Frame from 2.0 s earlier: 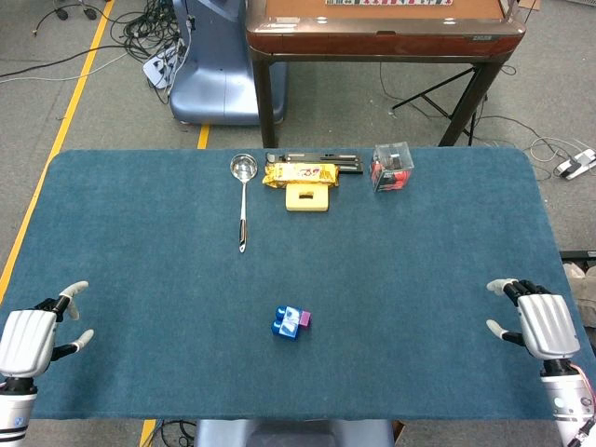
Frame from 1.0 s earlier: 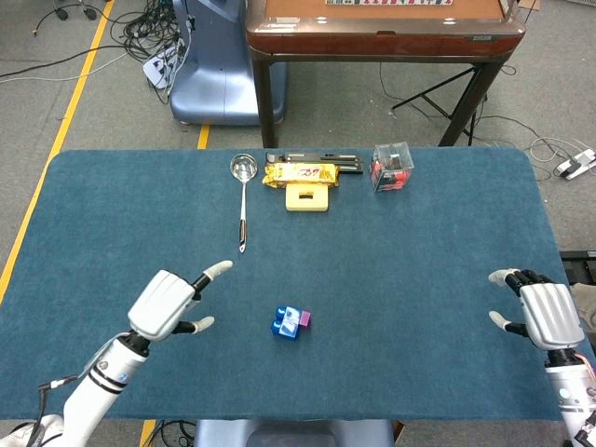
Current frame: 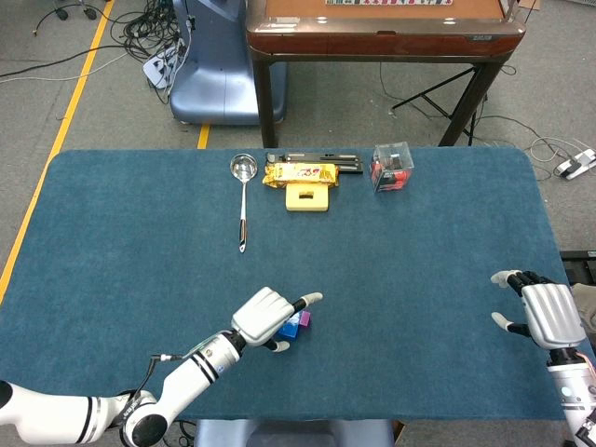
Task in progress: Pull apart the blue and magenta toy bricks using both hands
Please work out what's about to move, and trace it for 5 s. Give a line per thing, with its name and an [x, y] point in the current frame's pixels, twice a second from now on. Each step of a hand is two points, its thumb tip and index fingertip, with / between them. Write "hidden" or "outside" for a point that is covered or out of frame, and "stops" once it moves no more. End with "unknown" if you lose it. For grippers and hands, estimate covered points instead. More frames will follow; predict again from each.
blue toy brick: [287, 322] [287, 322] [287, 322] [287, 322] [287, 322] [287, 320] [286, 318] [284, 319] [280, 315] [272, 302] [268, 288]
magenta toy brick: [304, 319] [304, 319] [304, 319] [304, 319] [304, 319] [304, 319] [303, 319] [301, 321] [298, 316] [291, 299] [286, 283]
left robot hand: [288, 345]/[321, 296] [292, 343]/[326, 296] [289, 342]/[324, 298] [287, 341]/[319, 302] [285, 339]/[309, 304] [281, 337]/[304, 304] [278, 335]/[300, 303] [276, 336]/[297, 304] [274, 333]/[292, 299] [269, 321]/[280, 284] [266, 307]/[272, 269]
right robot hand: [494, 315]/[493, 279] [492, 317]/[490, 281] [489, 318]/[488, 283] [487, 318]/[485, 284] [483, 318]/[482, 285] [483, 319]/[481, 286] [481, 320]/[480, 287] [479, 320]/[477, 286] [466, 310]/[463, 276] [432, 295]/[429, 261] [391, 287]/[388, 251]

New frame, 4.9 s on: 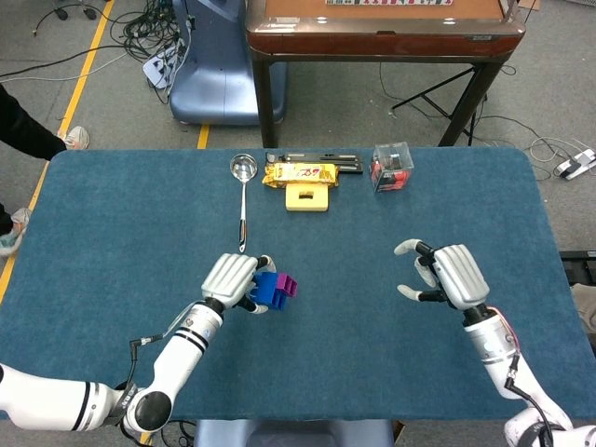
blue toy brick: [268, 291] [268, 280] [269, 274] [276, 270] [285, 263] [288, 261] [290, 262] stops
magenta toy brick: [286, 285] [285, 274] [285, 267] [290, 260] [298, 251] [300, 249] [303, 249] stops
left robot hand: [266, 309]/[273, 271] [267, 300]/[271, 262] [268, 294]/[270, 255] [276, 288]/[275, 250] [285, 281]/[281, 242] [288, 279]/[284, 240] [291, 280]/[287, 241] stops
right robot hand: [399, 288]/[396, 251] [360, 284]/[358, 248] [332, 279]/[330, 244] [321, 272]/[319, 237] [315, 262]/[312, 229] [313, 257]/[309, 226] [307, 258]/[304, 229] [302, 258]/[300, 235] stops

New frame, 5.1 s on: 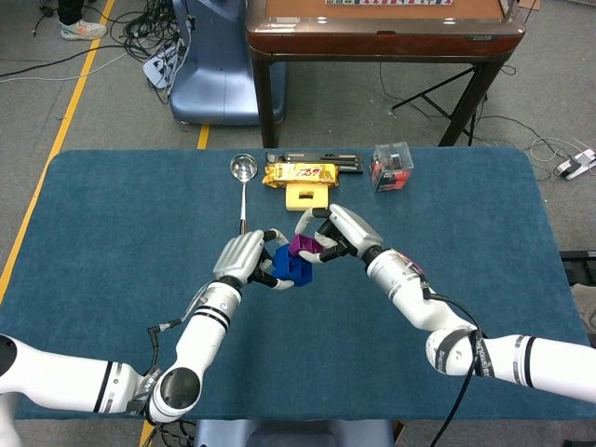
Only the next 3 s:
blue toy brick: [292, 265] [279, 273] [261, 283] [259, 292] stops
magenta toy brick: [305, 246] [319, 250] [343, 260] [351, 277] [340, 291] stops
left robot hand: [292, 283]/[286, 245] [279, 291]/[278, 253] [260, 302]/[264, 266] [251, 310]/[265, 256] [218, 303]/[226, 242] [142, 291]/[136, 227] [82, 318]/[71, 253]
right robot hand: [301, 253]/[298, 233] [316, 258]/[312, 237] [340, 268]/[335, 248] [355, 278]/[341, 234] [382, 279]/[368, 217] [447, 292]/[438, 229] [497, 314]/[497, 251]

